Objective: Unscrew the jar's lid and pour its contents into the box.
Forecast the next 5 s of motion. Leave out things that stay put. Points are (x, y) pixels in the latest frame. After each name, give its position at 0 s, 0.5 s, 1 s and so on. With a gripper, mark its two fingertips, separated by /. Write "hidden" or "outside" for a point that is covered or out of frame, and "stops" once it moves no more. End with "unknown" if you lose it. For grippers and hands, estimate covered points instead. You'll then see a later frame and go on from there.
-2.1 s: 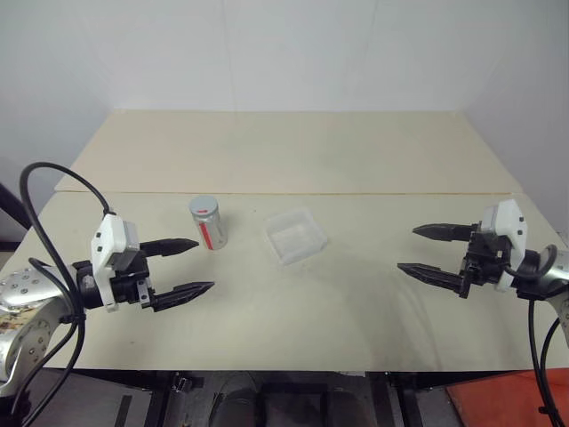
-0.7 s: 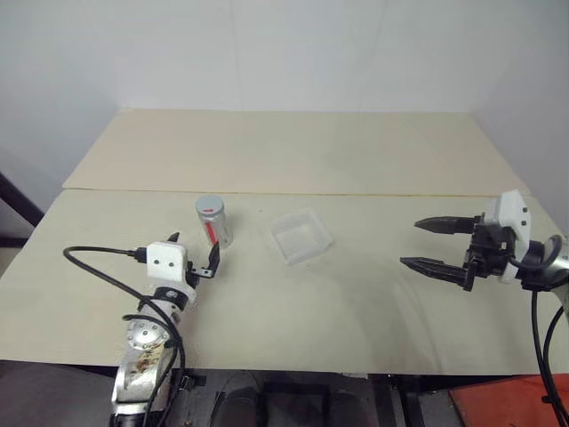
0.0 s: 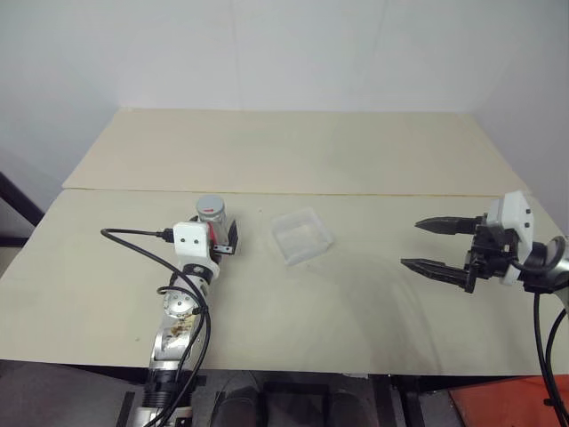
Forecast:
silver jar with red stripe: (215, 224) (215, 224) (215, 224) (219, 218) (245, 199) (279, 215) (285, 218) (285, 217) (279, 221) (267, 230) (259, 219)
gray lid with red mark: (210, 206) (210, 206) (210, 206) (215, 199) (238, 171) (276, 187) (286, 192) (285, 191) (279, 195) (266, 206) (256, 193)
left gripper: (198, 215)/(235, 219) (203, 205)/(239, 206) (204, 202)/(237, 204) (212, 200)/(235, 203) (261, 181)/(271, 198) (304, 201)/(302, 223) (307, 206)/(308, 227) (307, 205)/(308, 227) (302, 208)/(302, 229) (290, 217)/(289, 240) (282, 204)/(283, 225)
right gripper: (414, 225)/(400, 260) (415, 225)/(401, 261) (418, 224)/(403, 261) (409, 214)/(394, 253) (363, 179)/(350, 220) (310, 167)/(295, 204) (292, 171)/(274, 204) (282, 173)/(266, 207) (269, 181)/(263, 210) (253, 191)/(262, 226) (270, 171)/(274, 210)

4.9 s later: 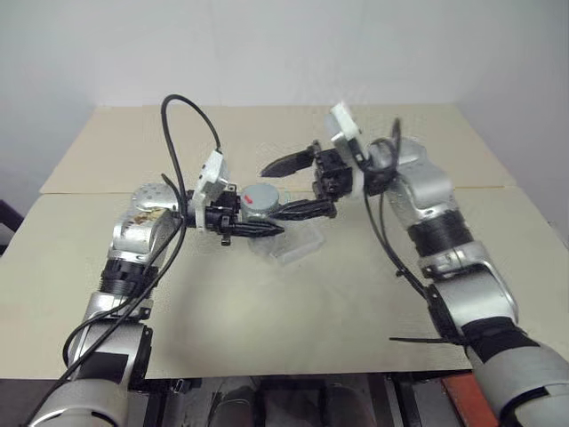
silver jar with red stripe: (262, 224) (259, 216) (260, 212) (257, 207) (252, 213) (259, 206) (255, 208) (250, 210) (254, 208) stops
gray lid with red mark: (260, 198) (257, 190) (257, 186) (254, 182) (250, 187) (256, 181) (252, 182) (246, 185) (251, 182) stops
left gripper: (284, 208)/(284, 230) (282, 200)/(283, 221) (281, 196)/(284, 216) (278, 192)/(282, 212) (274, 197)/(276, 216) (279, 191)/(283, 211) (275, 192)/(278, 211) (270, 194)/(274, 214) (275, 193)/(279, 212) (279, 193)/(283, 212) (279, 193)/(284, 212)
right gripper: (260, 174)/(268, 215) (267, 169)/(264, 205) (262, 167)/(251, 199) (267, 166)/(252, 197) (309, 157)/(290, 182) (264, 162)/(249, 201) (257, 160)/(243, 195) (269, 150)/(255, 182) (271, 135)/(254, 170) (252, 155)/(237, 189) (246, 161)/(232, 194)

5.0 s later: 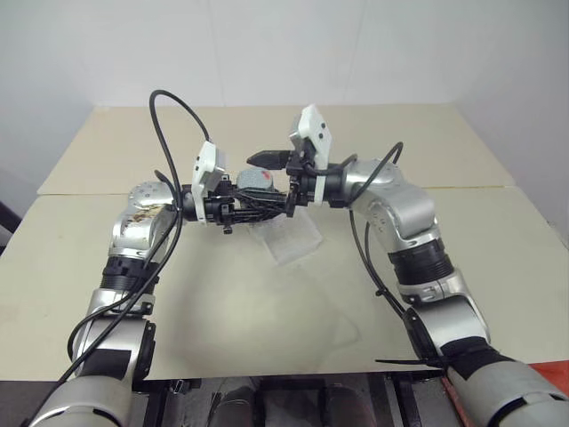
silver jar with red stripe: (259, 207) (255, 204) (254, 206) (259, 203) (259, 205) (258, 205) (258, 205) (259, 211) (257, 215) (250, 199) (257, 168)
gray lid with red mark: (255, 182) (252, 177) (252, 180) (256, 177) (256, 179) (255, 179) (255, 178) (258, 179) (282, 172) (353, 177) (366, 202)
left gripper: (279, 193)/(284, 212) (276, 189)/(280, 207) (276, 191)/(279, 211) (280, 190)/(284, 208) (280, 190)/(283, 209) (279, 190)/(283, 209) (279, 190)/(283, 209) (281, 196)/(283, 216) (280, 202)/(281, 223) (271, 185)/(275, 202) (275, 164)/(282, 165)
right gripper: (246, 161)/(232, 194) (271, 160)/(258, 191) (304, 155)/(287, 181) (275, 157)/(259, 193) (256, 154)/(237, 188) (254, 156)/(236, 188) (251, 160)/(237, 185) (252, 162)/(241, 187) (277, 155)/(267, 178) (354, 161)/(336, 177) (365, 177)/(347, 197)

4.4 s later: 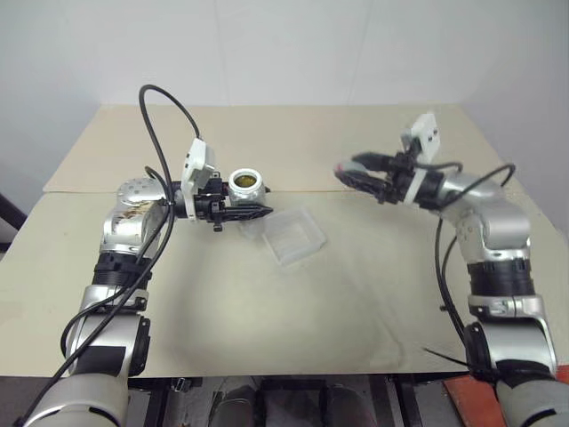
silver jar with red stripe: (249, 205) (255, 174) (262, 144) (279, 117) (288, 157) (284, 171) (249, 178) (251, 136) (274, 154) (297, 172) (272, 168)
gray lid with red mark: (350, 172) (363, 197) (376, 222) (387, 242) (387, 242) (387, 242) (382, 240) (387, 242) (389, 242) (391, 243) (385, 241)
left gripper: (270, 189)/(274, 210) (274, 168)/(281, 172) (278, 147)/(288, 135) (292, 123)/(309, 110) (301, 160)/(314, 154) (292, 180)/(300, 154) (248, 166)/(269, 173) (256, 141)/(256, 117) (282, 157)/(287, 142) (308, 173)/(318, 166) (272, 162)/(290, 164)
right gripper: (351, 157)/(334, 173) (363, 174)/(345, 193) (375, 191)/(356, 213) (383, 198)/(365, 225) (387, 191)/(365, 215) (388, 191)/(365, 217) (385, 207)/(370, 242) (387, 210)/(373, 246) (390, 203)/(374, 238) (394, 196)/(374, 230) (390, 191)/(372, 224)

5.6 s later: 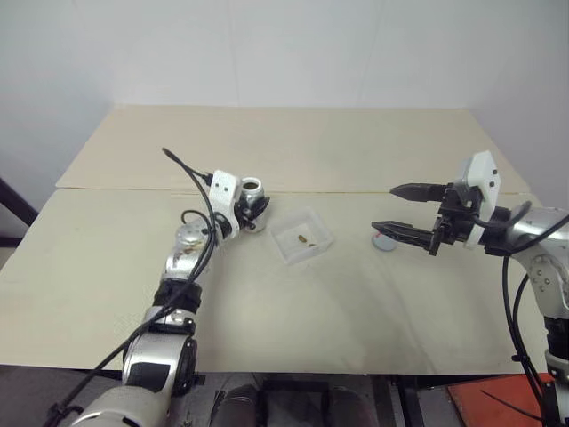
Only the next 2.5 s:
left gripper: (250, 192)/(270, 197) (242, 201)/(271, 216) (236, 203)/(262, 227) (228, 206)/(248, 240) (221, 201)/(235, 242) (220, 204)/(233, 244)
right gripper: (389, 191)/(372, 224) (388, 195)/(370, 228) (387, 198)/(370, 231) (387, 203)/(370, 235) (397, 206)/(380, 238) (401, 209)/(385, 241)

